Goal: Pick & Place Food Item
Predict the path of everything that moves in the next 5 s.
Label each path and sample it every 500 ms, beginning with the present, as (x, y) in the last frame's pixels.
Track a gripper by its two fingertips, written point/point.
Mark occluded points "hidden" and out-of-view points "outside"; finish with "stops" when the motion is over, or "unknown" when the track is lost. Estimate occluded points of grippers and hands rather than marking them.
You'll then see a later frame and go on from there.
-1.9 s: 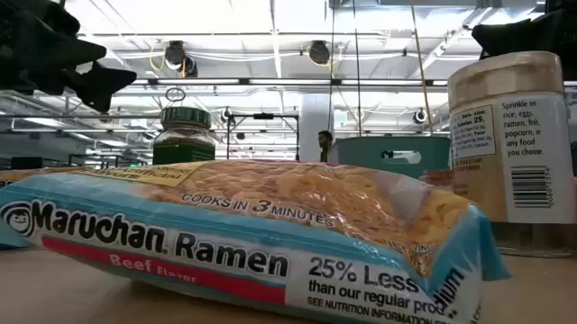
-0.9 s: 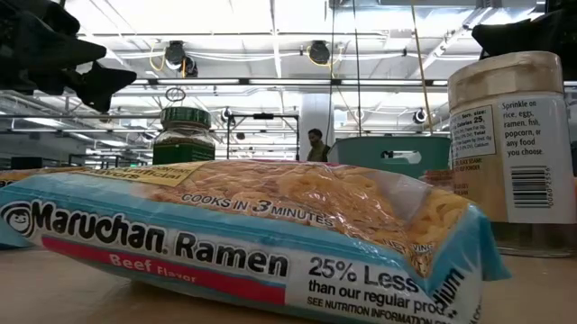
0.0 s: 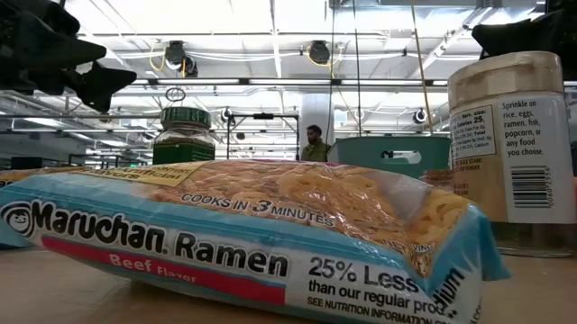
robot's right gripper: (471, 53)/(471, 53) (471, 53)/(471, 53) (471, 53)/(471, 53) (480, 32)/(480, 32) (486, 8)/(486, 8) outside outside (457, 25)/(436, 60) outside outside outside

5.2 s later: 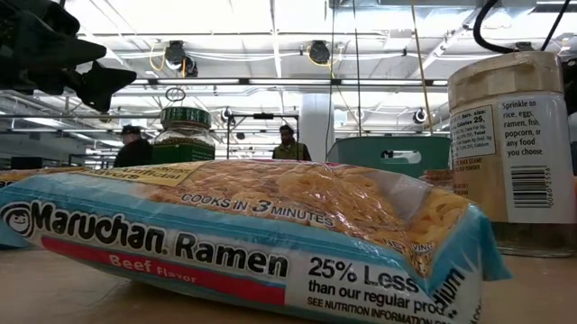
green ramen packet: hidden hidden hidden hidden (490, 5) (381, 24) (352, 94) hidden hidden hidden hidden
robot's right gripper: outside outside outside outside outside (363, 3)/(363, 3) (365, 81)/(365, 81) (363, 132)/(363, 132) (361, 156)/(361, 156) (355, 133)/(362, 136) (367, 26)/(360, 46)

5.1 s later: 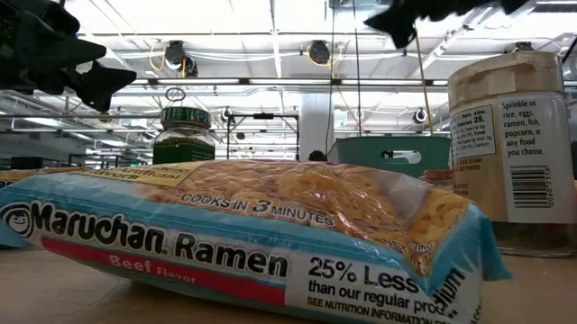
robot's right gripper: outside/(366, 20) outside/(443, 24) outside/(552, 105) outside outside outside outside outside outside outside outside/(552, 135)

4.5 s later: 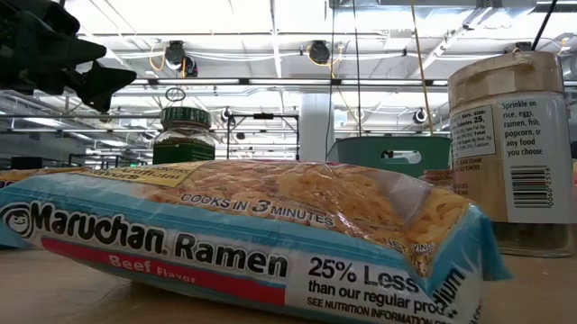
red ramen packet: hidden hidden hidden hidden (485, 13) (431, 43) (363, 93) (381, 133) (393, 161) (393, 169) (392, 173)
robot's right gripper: outside outside/(552, 135) outside outside (554, 11)/(554, 11) outside (369, 83)/(369, 83) (398, 133)/(398, 133) (397, 140)/(397, 140) (399, 152)/(400, 153) (376, 130)/(387, 141)

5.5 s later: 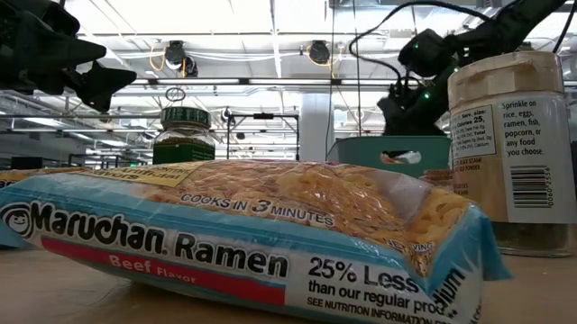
robot's right gripper: (383, 150)/(395, 154) (402, 162)/(412, 163) (385, 157)/(394, 157) (389, 161)/(390, 161) (384, 152)/(384, 152) (398, 148)/(398, 148) (403, 156)/(405, 157) (389, 156)/(399, 159) (369, 139)/(379, 144) (388, 138)/(391, 140) (402, 168)/(403, 168)

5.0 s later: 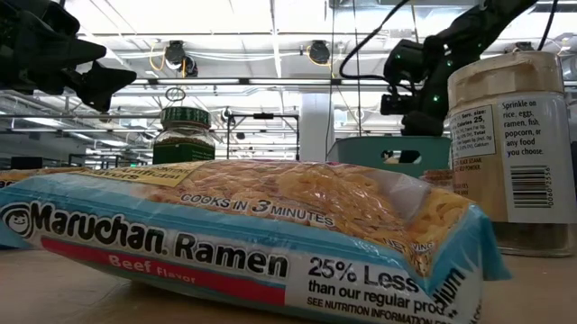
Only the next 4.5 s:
robot's right gripper: (402, 168)/(403, 168) (401, 166)/(401, 166) (396, 173)/(396, 173) (393, 138)/(394, 138) (398, 46)/(398, 49) outside outside/(501, 30) (554, 149)/(538, 153) (532, 206)/(521, 204) (498, 205)/(488, 207)

